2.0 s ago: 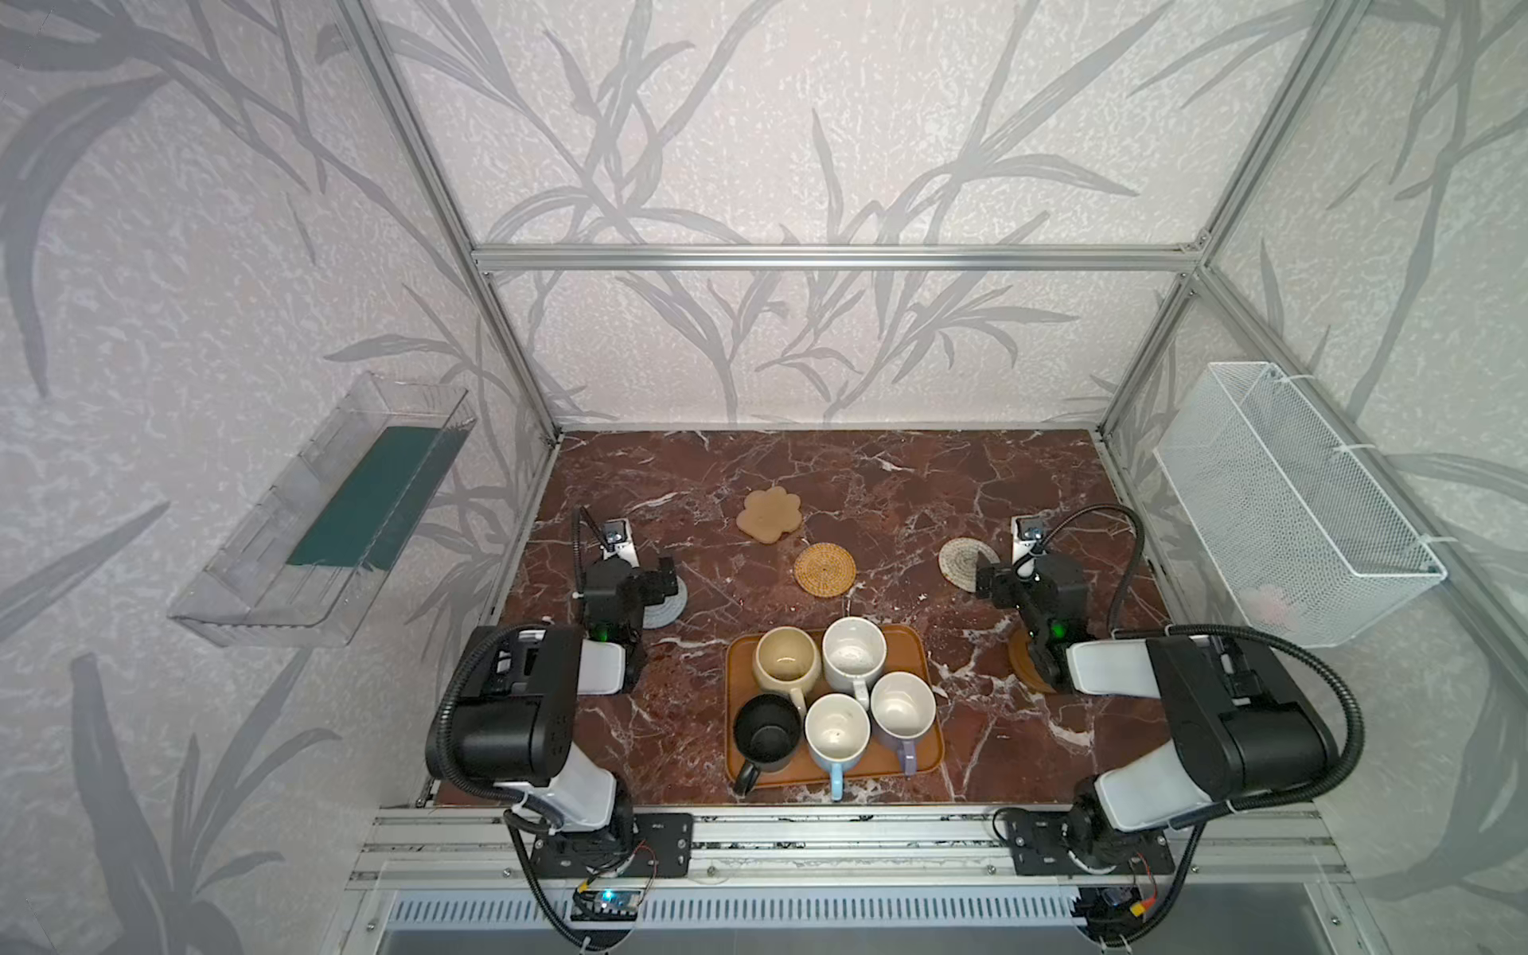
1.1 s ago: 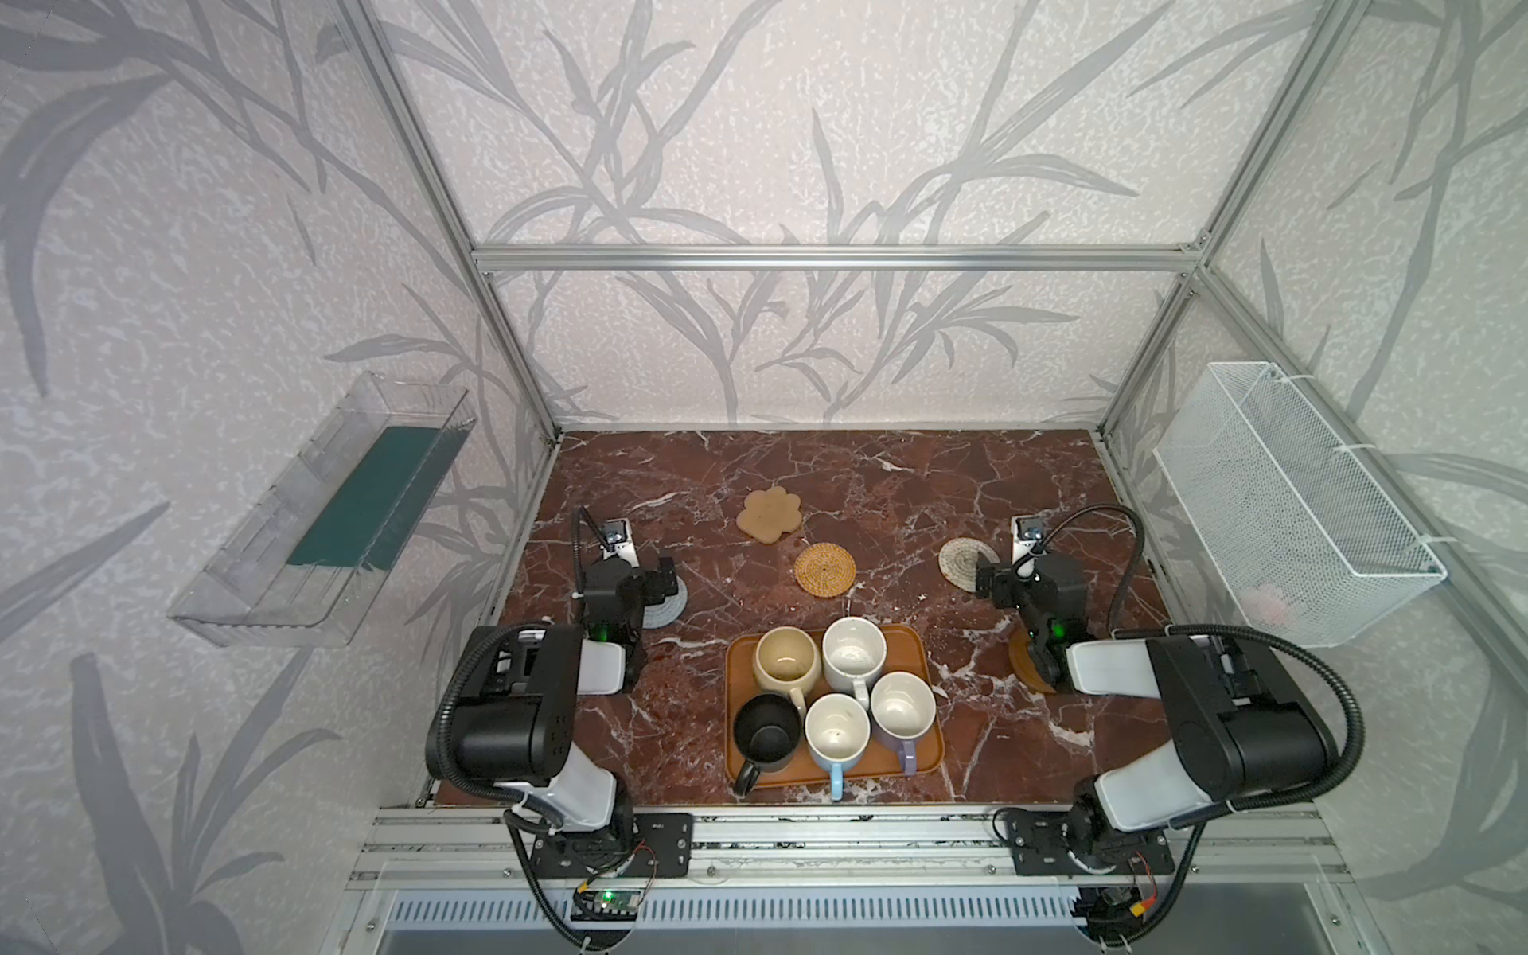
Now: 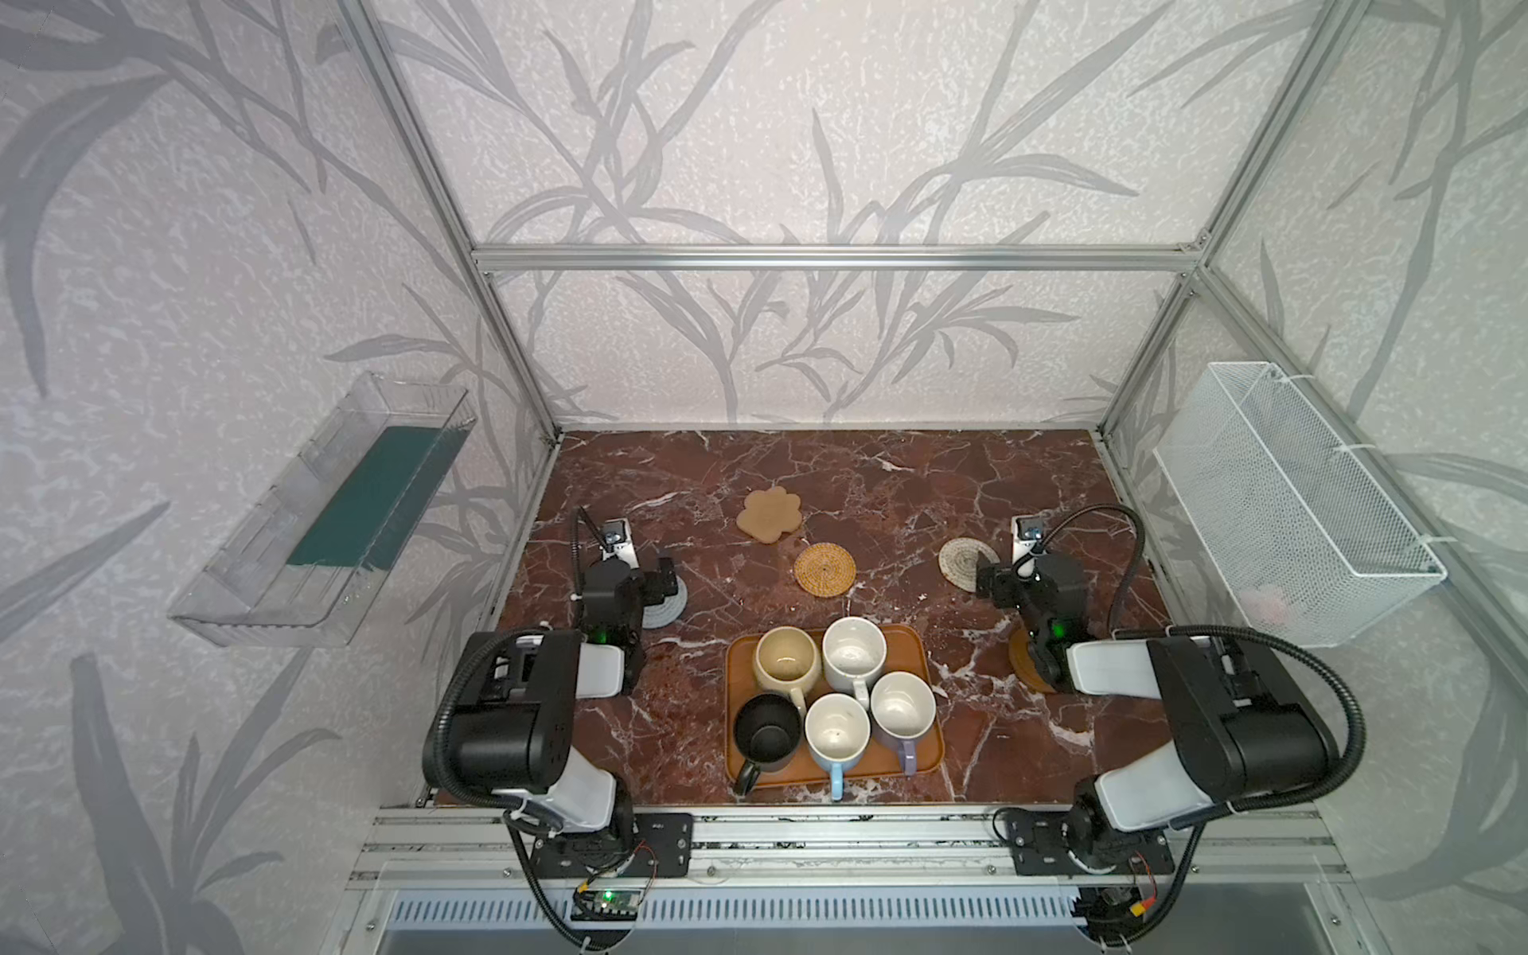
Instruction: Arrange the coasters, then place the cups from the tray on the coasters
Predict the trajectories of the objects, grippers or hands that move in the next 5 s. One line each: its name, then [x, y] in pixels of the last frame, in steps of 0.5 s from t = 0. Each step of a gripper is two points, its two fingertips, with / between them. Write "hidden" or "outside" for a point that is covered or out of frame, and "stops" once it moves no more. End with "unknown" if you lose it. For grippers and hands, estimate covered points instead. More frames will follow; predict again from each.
grey-blue round coaster: [657, 599] [657, 599] [657, 599] [657, 599] [657, 599] [654, 599] [668, 585] [686, 567] stops
robot's left gripper: [602, 558]/[660, 551] [591, 534]/[654, 524] [610, 538]/[665, 515] [639, 586]/[691, 561] [651, 604]/[697, 581] [657, 610]/[694, 593] [675, 592]/[703, 579] [696, 575]/[722, 561] [694, 571]/[720, 558] stops
robot's right gripper: [981, 555]/[1039, 550] [992, 531]/[1054, 530] [970, 537]/[1024, 540] [922, 532]/[976, 530] [878, 541]/[927, 532] [866, 553]/[910, 540] [824, 566]/[860, 547] [805, 554]/[841, 541] stops

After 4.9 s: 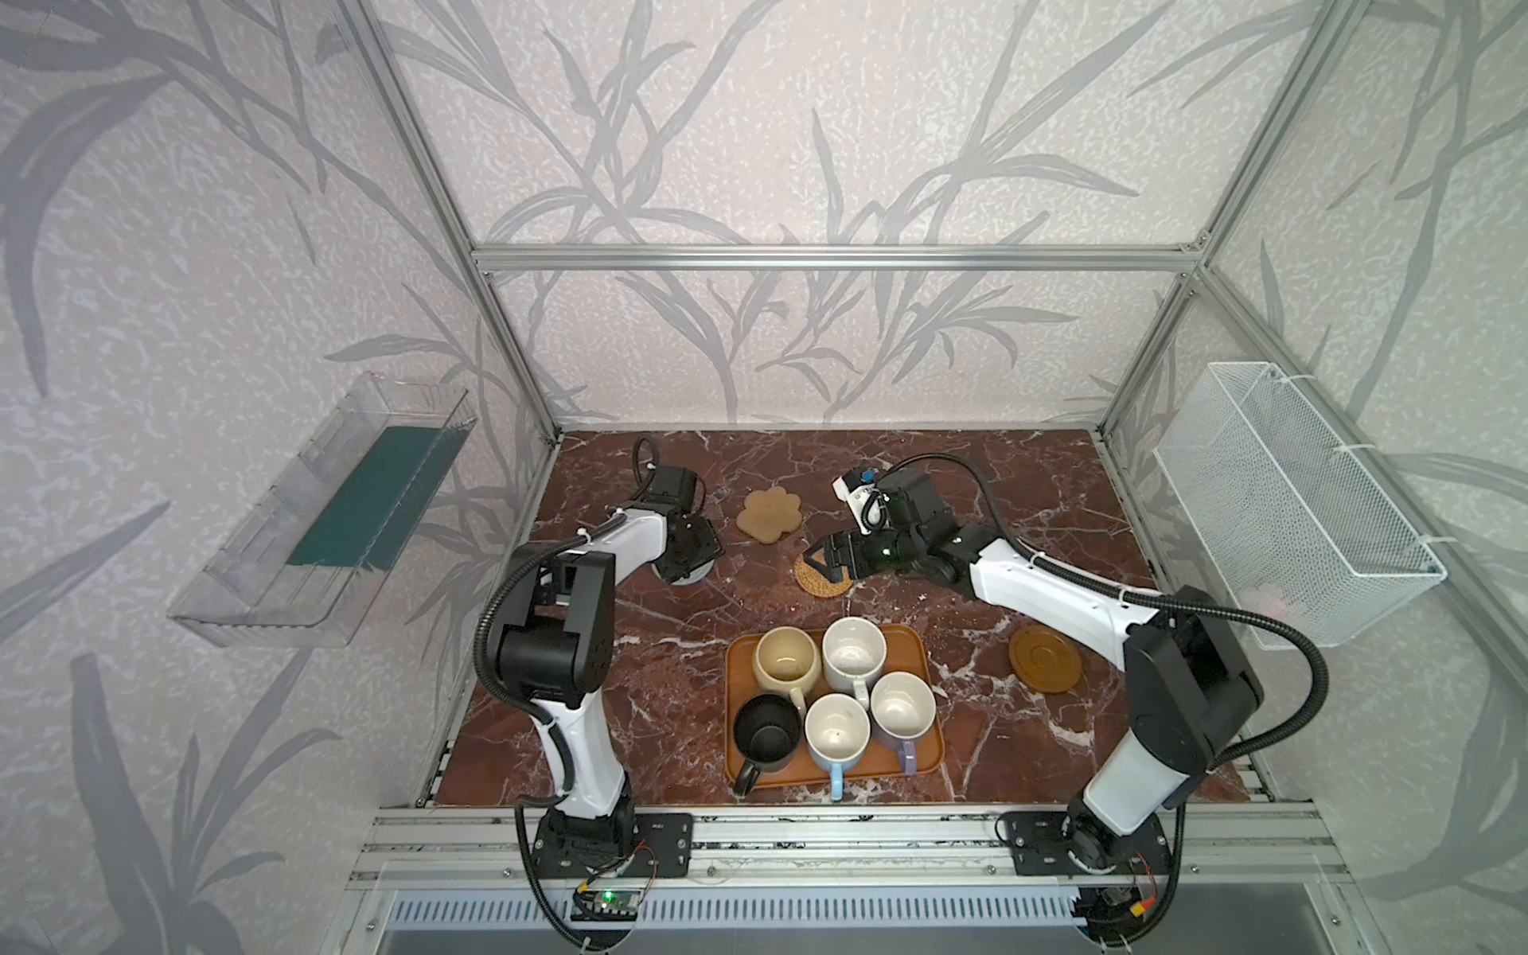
flower-shaped cork coaster: [769, 513] [769, 513] [769, 513] [769, 513] [769, 513] [769, 513] [762, 532] [759, 544] stops
robot's left gripper: [685, 568]/[716, 550] [692, 551]/[734, 533] [715, 516]/[765, 513] [733, 512]/[771, 509] [740, 510]/[774, 507] [740, 516]/[768, 514] [730, 542]/[753, 537] [727, 555]/[750, 548] [726, 567]/[751, 558] [717, 562]/[750, 550] [724, 550]/[777, 530]

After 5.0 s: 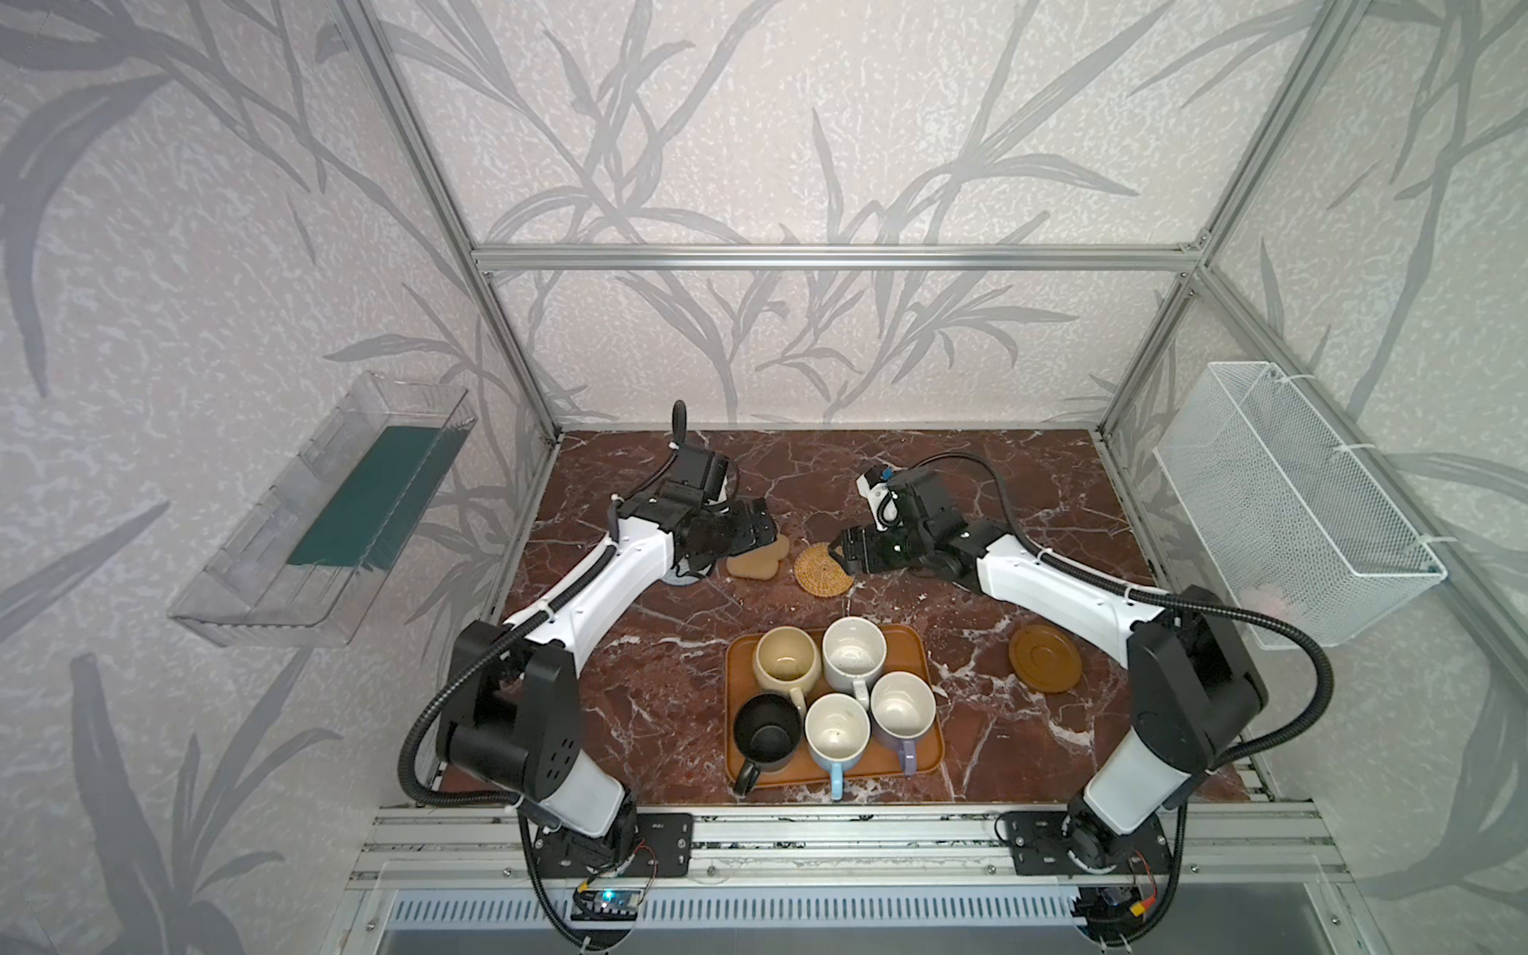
tan woven round coaster: [824, 568] [824, 568] [824, 568] [824, 568] [825, 563] [830, 549] stops
robot's left gripper: [724, 550]/[777, 530] [746, 560]/[796, 539] [741, 557]/[792, 537] [746, 558]/[792, 539] [745, 561]/[795, 540] [749, 557]/[798, 536] [751, 558]/[800, 536] [752, 557]/[800, 535] [751, 558]/[800, 536] [749, 556]/[798, 534] [756, 544]/[805, 524]
robot's right gripper: [829, 550]/[868, 545] [828, 560]/[857, 555] [818, 571]/[858, 558] [822, 577]/[860, 563] [826, 563]/[858, 549] [832, 548]/[863, 535] [839, 539]/[869, 527] [834, 542]/[863, 531] [828, 544]/[855, 534] [822, 529]/[862, 517] [851, 501]/[908, 491]

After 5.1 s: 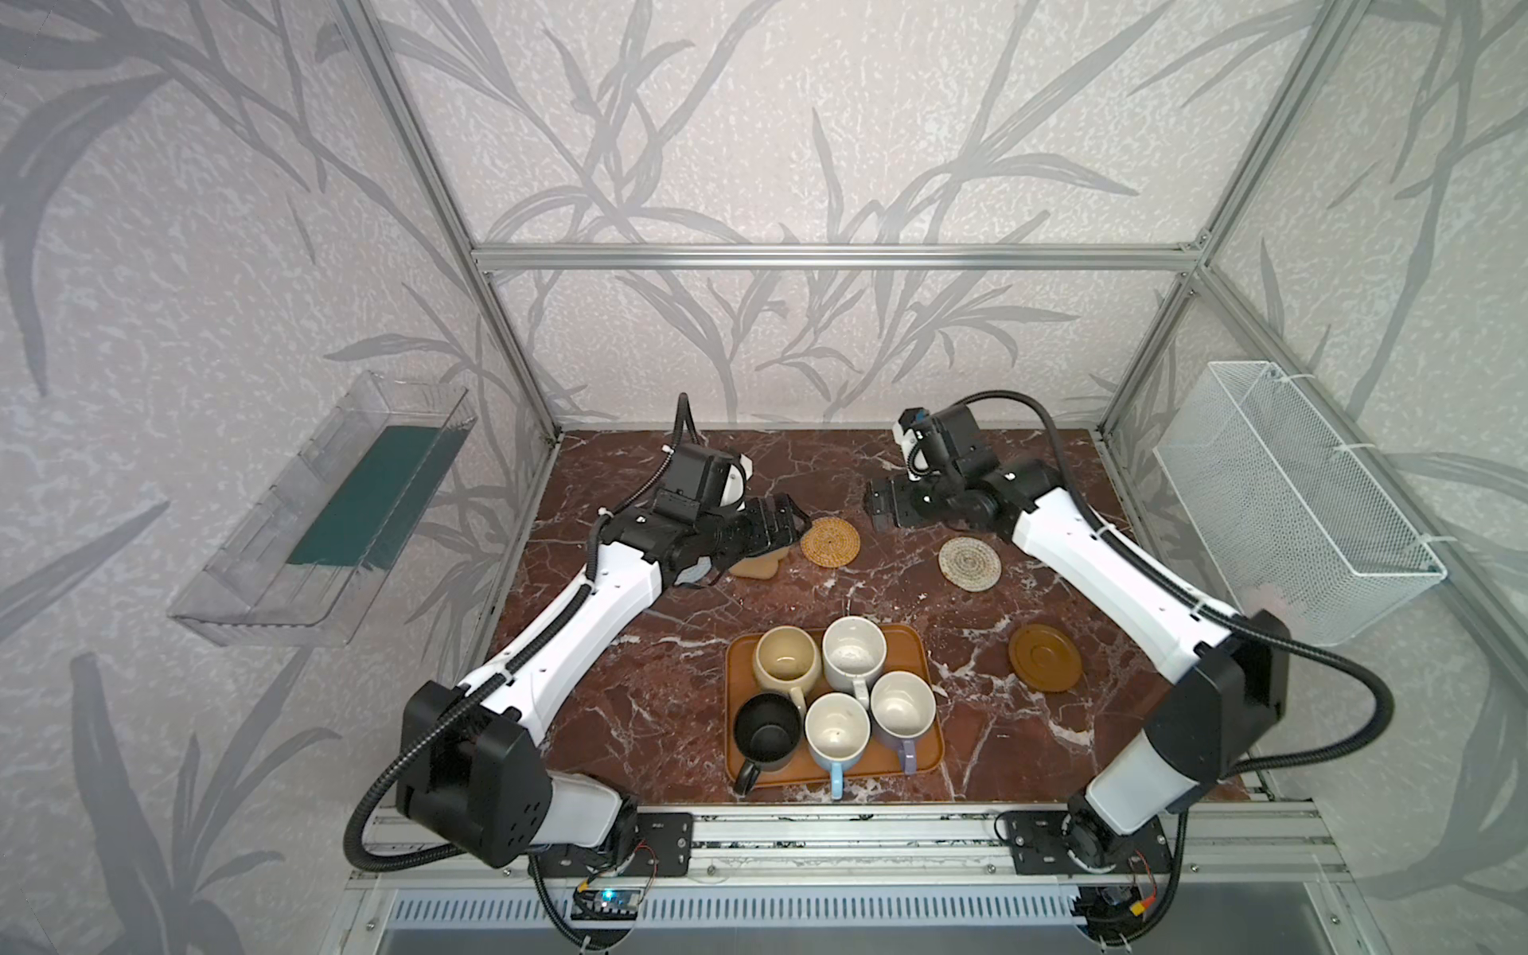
pale speckled round coaster: [967, 563] [967, 563] [967, 563] [967, 563] [967, 563] [951, 555] [923, 547] [901, 542] stops
robot's left gripper: [761, 544]/[811, 524] [801, 548]/[854, 534] [812, 556]/[865, 544] [813, 559]/[867, 548] [811, 557]/[865, 546] [810, 551]/[864, 540] stops
robot's right gripper: [866, 503]/[924, 496] [922, 531]/[978, 540] [930, 552]/[984, 559] [941, 575]/[982, 580] [950, 573]/[982, 576] [946, 568]/[972, 569] [908, 557]/[932, 555] [890, 554]/[914, 551] [888, 554]/[912, 551] [887, 555]/[912, 551] [883, 547]/[925, 541]

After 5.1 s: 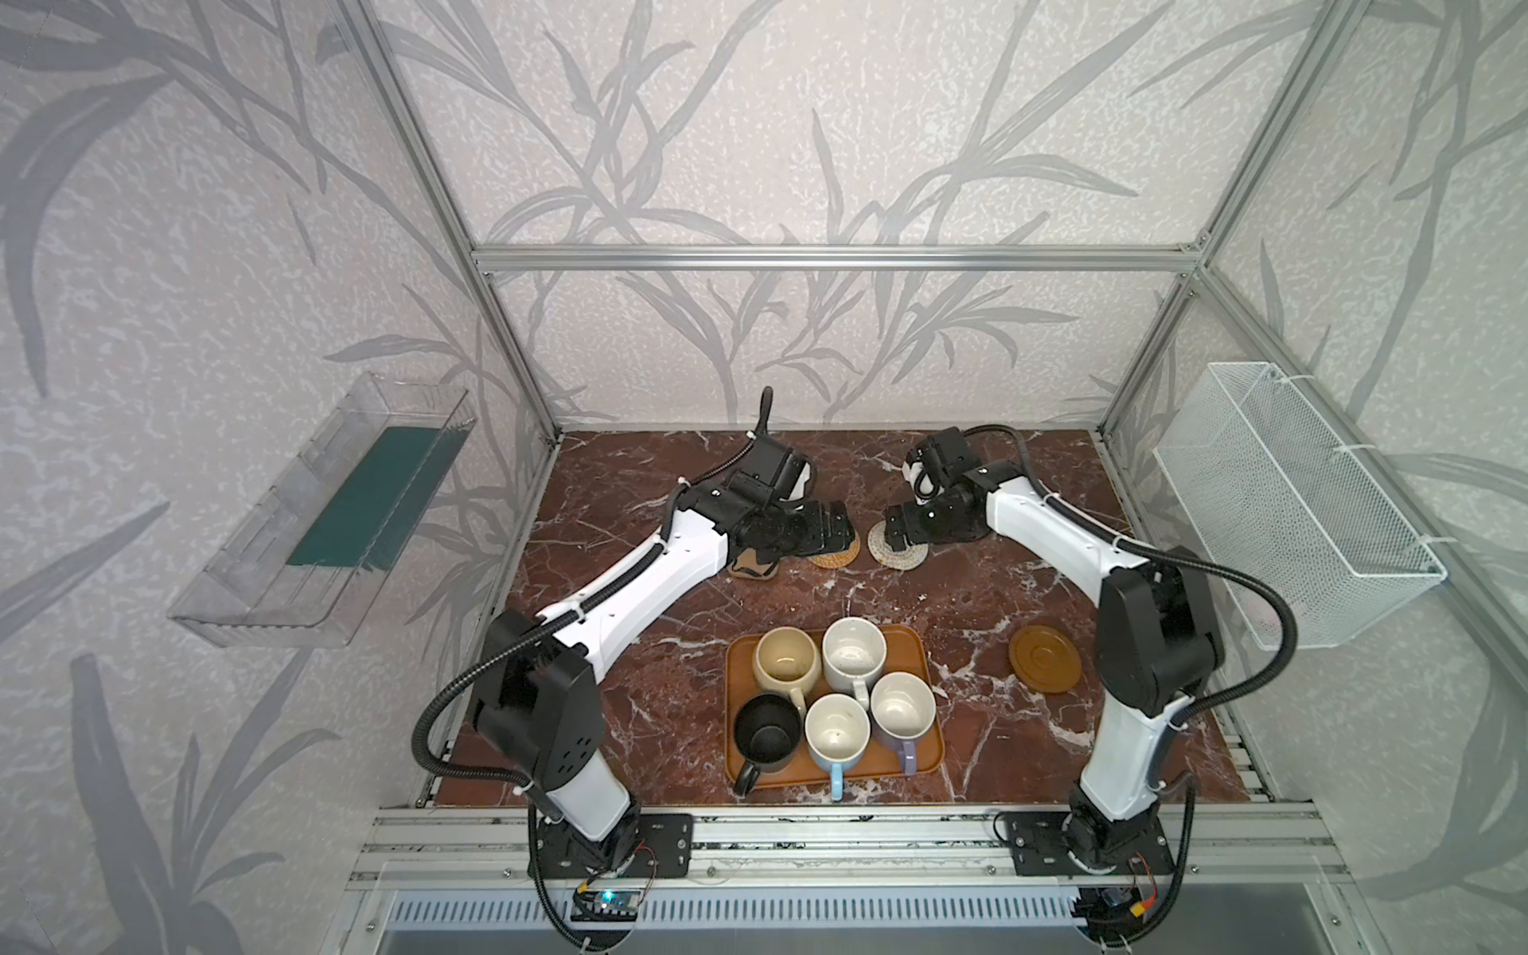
robot's left gripper: [798, 546]/[855, 536] [807, 547]/[861, 537] [831, 557]/[884, 553] [842, 560]/[895, 557] [853, 569]/[906, 569] [867, 573]/[923, 577] stops
robot's right gripper: [884, 539]/[933, 533] [932, 552]/[991, 549] [965, 593]/[1026, 599] [980, 627]/[1039, 643] [994, 641]/[1044, 655] [1003, 641]/[1042, 651] [1003, 644]/[1037, 652] [1003, 643]/[1031, 651] [988, 610]/[1014, 616] [995, 623]/[1027, 629] [990, 631]/[1026, 638]

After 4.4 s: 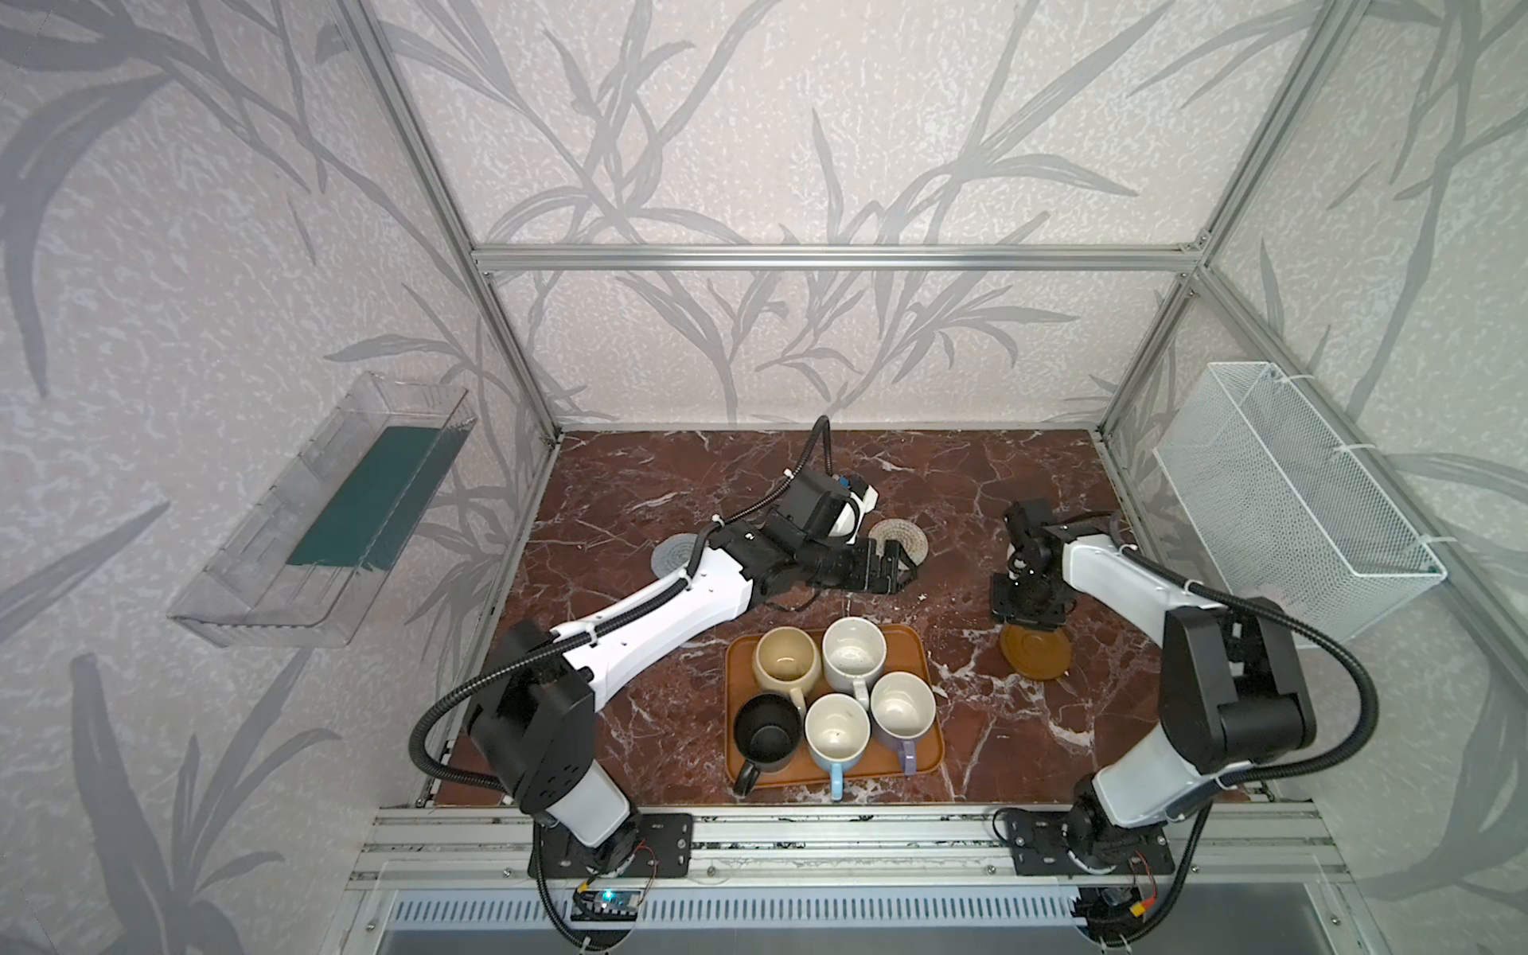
brown wooden round coaster: [1034, 645] [1033, 643] [1032, 641] [1024, 626] [1003, 590] [973, 562] [966, 553] [963, 550] [962, 549] [962, 549] hidden
robot's left gripper: [864, 571]/[917, 574] [866, 574]/[919, 577] [866, 575]/[919, 577] [861, 572]/[914, 573] [851, 564]/[902, 563] [852, 562]/[903, 560] [852, 563]/[902, 560] [850, 562]/[900, 558] [847, 555]/[896, 549] [822, 543]/[874, 538] [767, 615]/[824, 612]
robot's right gripper: [993, 620]/[1023, 626] [989, 631]/[1025, 638] [992, 636]/[1024, 642] [988, 622]/[1012, 626] [967, 585]/[989, 589] [937, 557]/[958, 560] [929, 547]/[950, 551] [927, 545]/[949, 549] [924, 540]/[948, 543] [924, 516]/[970, 524] [916, 575]/[970, 572]

